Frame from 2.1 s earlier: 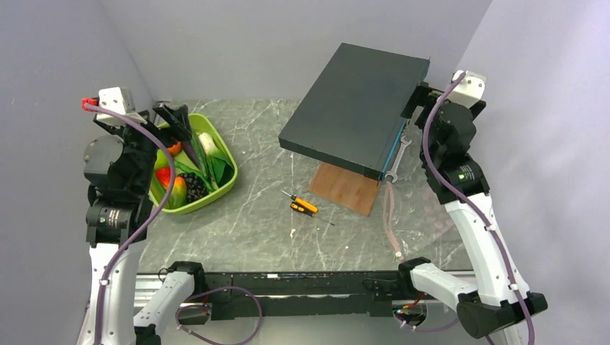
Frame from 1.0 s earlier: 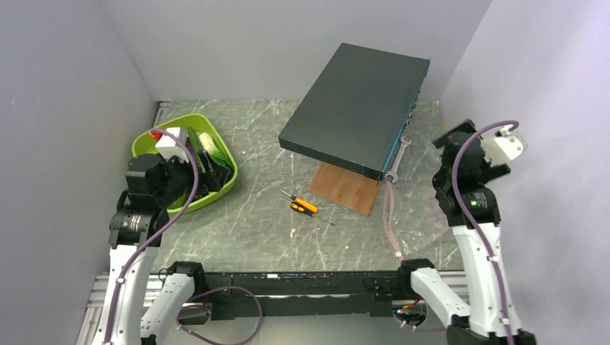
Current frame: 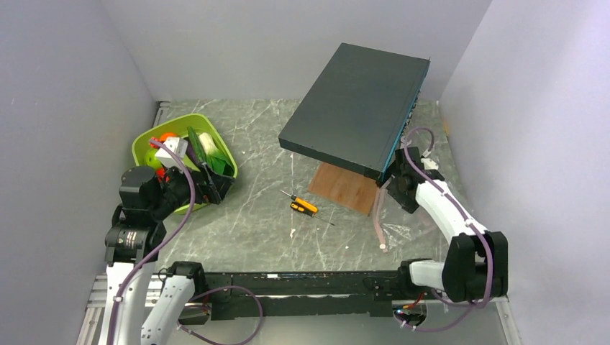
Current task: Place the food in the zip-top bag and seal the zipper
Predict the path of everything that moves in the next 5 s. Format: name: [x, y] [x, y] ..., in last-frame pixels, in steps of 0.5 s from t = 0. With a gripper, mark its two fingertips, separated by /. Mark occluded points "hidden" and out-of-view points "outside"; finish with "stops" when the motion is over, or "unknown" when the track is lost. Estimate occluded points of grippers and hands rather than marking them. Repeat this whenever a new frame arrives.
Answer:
clear zip-top bag with pink zipper: [416, 213] [426, 216] [443, 168] [403, 130] [269, 178] [244, 185] [243, 184] [240, 182] [235, 180] [233, 182] [231, 188]
robot's left gripper: [209, 174]/[233, 178] [211, 173]/[235, 177] [208, 177]/[232, 180] [199, 180]/[224, 181] [162, 205]/[189, 204] [204, 198]/[216, 200] [219, 194]/[223, 194] [206, 188]/[214, 188] [208, 186]/[219, 186] [207, 186]/[222, 186] [214, 189]/[216, 189]
robot's right gripper: [383, 188]/[403, 206] [389, 204]/[399, 210] [436, 165]/[436, 165] [368, 46]/[368, 46] [230, 179]/[230, 179] [222, 170]/[222, 170] [222, 168]/[222, 168] [219, 165]/[219, 165] [216, 167]/[216, 167] [214, 171]/[214, 171] [211, 177]/[211, 177]

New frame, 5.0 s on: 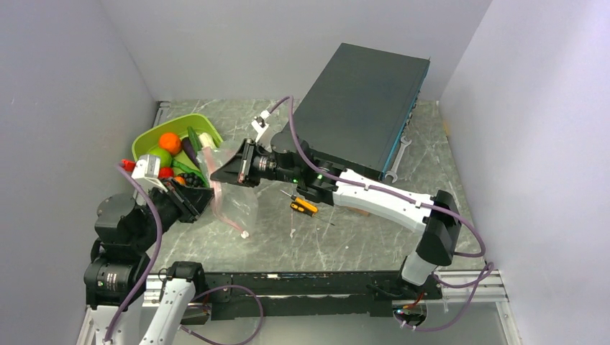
clear zip-top bag with pink zipper: [231, 189] [227, 193] [224, 198] [224, 201] [236, 202] [247, 203] [275, 205] [303, 206] [307, 214] [279, 203] [273, 194]
robot's left gripper: [215, 188]/[215, 188] [208, 191]/[208, 191] [207, 190]/[207, 190] [200, 198]/[200, 198] [206, 205]/[213, 203] [218, 205]/[221, 204] [225, 201]/[225, 201] [216, 204]/[236, 201] [189, 208]/[215, 203] [180, 224]/[208, 215] [184, 196]/[211, 185]
robot's right gripper: [211, 177]/[211, 177] [214, 199]/[234, 189] [216, 188]/[228, 182] [237, 186]/[237, 186] [251, 178]/[251, 178] [240, 184]/[240, 184] [235, 198]/[246, 190] [281, 196]/[281, 196] [298, 210]/[298, 210] [265, 194]/[265, 194] [265, 187]/[265, 187]

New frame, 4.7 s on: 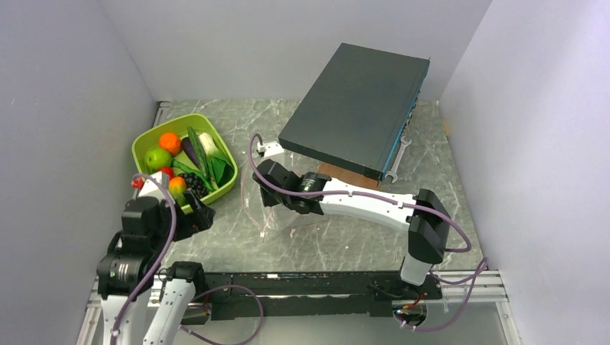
clear zip-top bag with pink zipper: [272, 195] [274, 194] [276, 192] [276, 191] [271, 184] [266, 178] [262, 176] [260, 175] [256, 178] stops
green cucumber: [200, 155] [201, 156] [201, 156] [202, 156] [215, 186] [228, 216] [237, 223] [246, 218] [252, 205] [259, 195] [265, 193]
robot's left gripper: [185, 220]/[213, 210] [173, 178]/[197, 163] [186, 156]/[198, 148] [197, 158]/[203, 155] [225, 181]/[231, 180] [225, 226]/[231, 225] [237, 230]/[242, 228] [246, 226]/[250, 223] [241, 222]/[251, 217] [232, 228]/[242, 224] [236, 221]/[246, 217]
robot's right gripper: [265, 192]/[265, 192] [266, 185]/[266, 185] [268, 188]/[268, 188] [267, 185]/[267, 185] [270, 178]/[270, 178] [254, 172]/[254, 172] [249, 177]/[249, 177] [252, 173]/[252, 173] [246, 175]/[246, 175] stops

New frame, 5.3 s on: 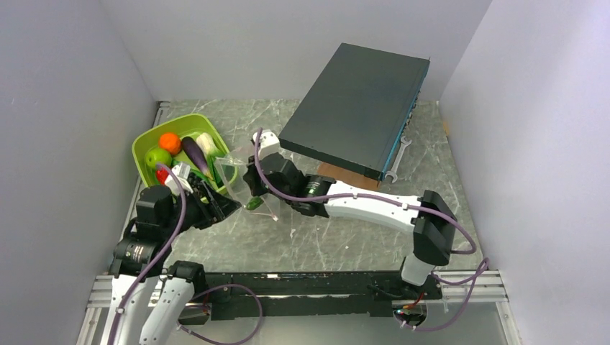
green cucumber: [270, 191] [271, 187] [273, 185] hidden hidden hidden [259, 180] stops
robot's left gripper: [225, 209]/[239, 203] [238, 173]/[238, 173] [239, 185]/[239, 185] [246, 209]/[246, 209] [242, 198]/[242, 198] [214, 199]/[237, 197] [183, 184]/[207, 170] [184, 161]/[196, 150] [195, 156]/[202, 150] [193, 167]/[204, 157] [182, 159]/[189, 153]
robot's right gripper: [245, 177]/[245, 177] [252, 172]/[252, 172] [257, 169]/[257, 169] [263, 194]/[263, 194] [250, 182]/[258, 175] [251, 171]/[251, 171] [252, 170]/[252, 170] [258, 168]/[258, 168] stops

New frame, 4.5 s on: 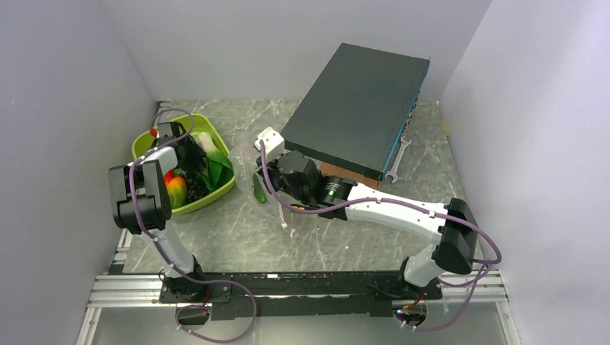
clear zip-top bag with pink zipper: [259, 181] [262, 181] [265, 178] [262, 174] [254, 173] [246, 172] [243, 173] [243, 177] [246, 178] [254, 183] [262, 187]
purple eggplant: [196, 157] [200, 161] [211, 176] [228, 200] [236, 209] [243, 217] [238, 218] [242, 210] [246, 199] [250, 194] [253, 189]
robot's left gripper: [193, 166]/[204, 156] [180, 156]/[188, 151] [216, 187]/[223, 184] [234, 231]/[238, 229] [243, 234]/[245, 229] [246, 222]/[247, 215] [240, 225]/[244, 219] [234, 228]/[243, 218] [228, 224]/[238, 220] [230, 223]/[241, 219] [181, 221]/[204, 210]
robot's right gripper: [257, 169]/[257, 169] [257, 168]/[257, 168] [261, 161]/[261, 161] [249, 157]/[249, 157] [244, 168]/[244, 168] [238, 188]/[238, 188] [234, 184]/[234, 184] [231, 186]/[231, 186] [239, 168]/[239, 168] [239, 170]/[239, 170] [256, 169]/[256, 169]

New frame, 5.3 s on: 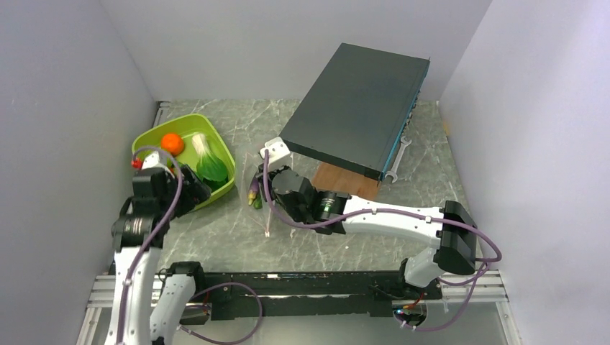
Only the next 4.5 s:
clear zip-top bag with pink zipper: [268, 191] [270, 191] [271, 190] [271, 190] [271, 190] [262, 182] [256, 179] [253, 177] stops
purple eggplant: [255, 186] [258, 186] [260, 184] [259, 184] [259, 184] [254, 180] [248, 177] [245, 174] hidden hidden
long green chili pepper: hidden [192, 172] [191, 173] [191, 173] [185, 167] [215, 194] [221, 221] [226, 239] [237, 224] [246, 213]
robot's left gripper: [184, 203]/[208, 189] [169, 170]/[183, 155] [180, 168]/[189, 158] [186, 169]/[188, 168] [175, 150]/[176, 148] [216, 180]/[218, 179] [224, 215]/[225, 214] [230, 226]/[231, 225] [239, 200]/[240, 199] [239, 200]/[250, 187]
robot's right gripper: [259, 173]/[259, 173] [264, 172]/[264, 172] [266, 171]/[266, 171] [266, 173]/[266, 173] [265, 173]/[265, 173] [258, 166]/[258, 166] [247, 162]/[247, 162] [242, 154]/[242, 154] [240, 166]/[240, 166] [244, 168]/[244, 168]

